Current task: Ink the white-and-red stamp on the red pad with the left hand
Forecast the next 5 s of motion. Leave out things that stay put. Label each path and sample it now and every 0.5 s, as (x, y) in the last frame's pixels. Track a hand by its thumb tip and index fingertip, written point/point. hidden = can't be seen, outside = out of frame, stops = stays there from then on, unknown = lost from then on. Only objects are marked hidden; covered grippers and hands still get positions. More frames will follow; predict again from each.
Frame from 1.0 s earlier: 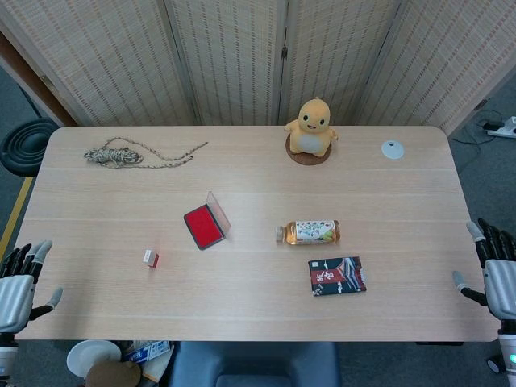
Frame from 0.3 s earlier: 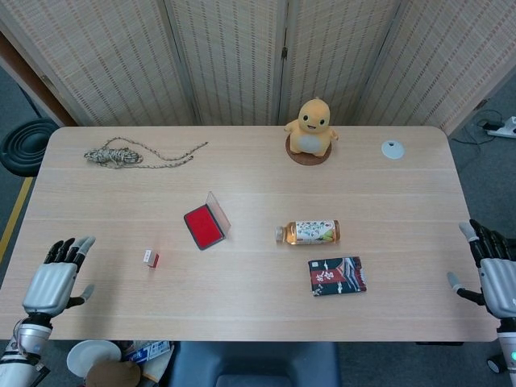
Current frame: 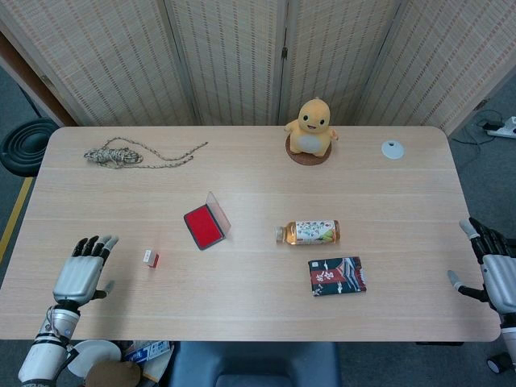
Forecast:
white-and-red stamp: (151, 259) (151, 259) (151, 259) (151, 259) (150, 261) (149, 261) (154, 252) (169, 241) (184, 234) (192, 229) (196, 228)
left robot hand: (112, 282)/(116, 237) (139, 277)/(145, 241) (146, 272)/(153, 244) (147, 267)/(152, 248) (147, 265)/(151, 252) (146, 265)/(149, 253) (151, 257)/(154, 245) (166, 246)/(170, 234) (181, 240)/(186, 227) (189, 235)/(195, 222) (193, 235)/(199, 222)
right robot hand: (450, 272)/(462, 222) (457, 272)/(470, 220) (460, 272)/(473, 220) (463, 271)/(477, 219) (464, 270)/(478, 219) (464, 270)/(479, 218) (467, 268)/(482, 217) (473, 265)/(490, 214) (479, 264)/(498, 213) (484, 263)/(504, 213) (488, 263)/(509, 212)

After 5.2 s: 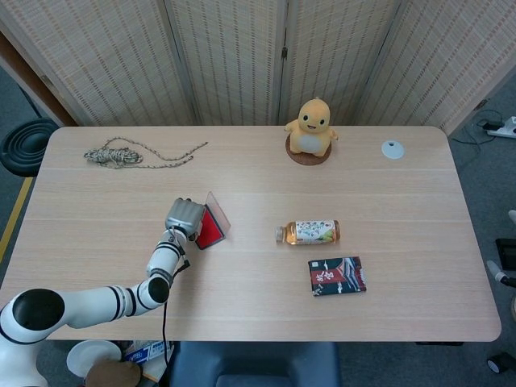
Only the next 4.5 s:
white-and-red stamp: (198, 228) (198, 230) (177, 233) (170, 238) (170, 241) stops
left robot hand: (194, 235)/(201, 222) (194, 236)/(201, 223) (173, 239)/(179, 227) (167, 244)/(171, 231) (167, 246)/(171, 233) (168, 249)/(172, 236) (168, 250)/(173, 235) (166, 250)/(173, 220) (125, 255)/(123, 211) (67, 279)/(54, 232)
right robot hand: (489, 263)/(511, 212) (491, 263)/(513, 212) (485, 264)/(504, 214) (479, 265)/(498, 214) (478, 265)/(497, 215) (480, 266)/(500, 216) (482, 268)/(501, 217) (480, 269)/(499, 218) (478, 270)/(498, 220) (472, 272)/(492, 223)

